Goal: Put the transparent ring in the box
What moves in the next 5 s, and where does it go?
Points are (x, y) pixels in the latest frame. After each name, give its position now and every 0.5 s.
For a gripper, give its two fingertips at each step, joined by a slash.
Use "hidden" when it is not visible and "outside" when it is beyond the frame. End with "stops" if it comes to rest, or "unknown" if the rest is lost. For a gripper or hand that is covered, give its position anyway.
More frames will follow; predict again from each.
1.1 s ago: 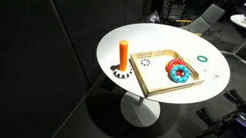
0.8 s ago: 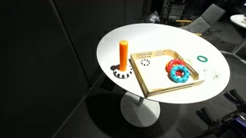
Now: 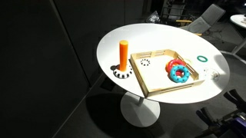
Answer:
transparent ring: (211, 74) (211, 74) (211, 74) (211, 74) (211, 74) (211, 74) (211, 74) (211, 74) (211, 73) (211, 70) (208, 63)
gripper: outside outside outside outside/(244, 57) (242, 60)/(228, 65) (231, 65)/(218, 69) (227, 66)/(214, 70) (224, 68)/(211, 72) (221, 70)/(211, 73) (216, 70)/(213, 71) (215, 62)/(211, 63)

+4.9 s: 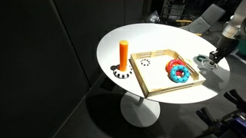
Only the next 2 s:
transparent ring: (209, 64) (201, 55) (184, 52) (170, 57) (171, 62)
gripper: (215, 63)/(212, 64) (207, 55)/(203, 56) (189, 52)/(186, 53) (175, 57)/(171, 58) (178, 57)/(169, 60)

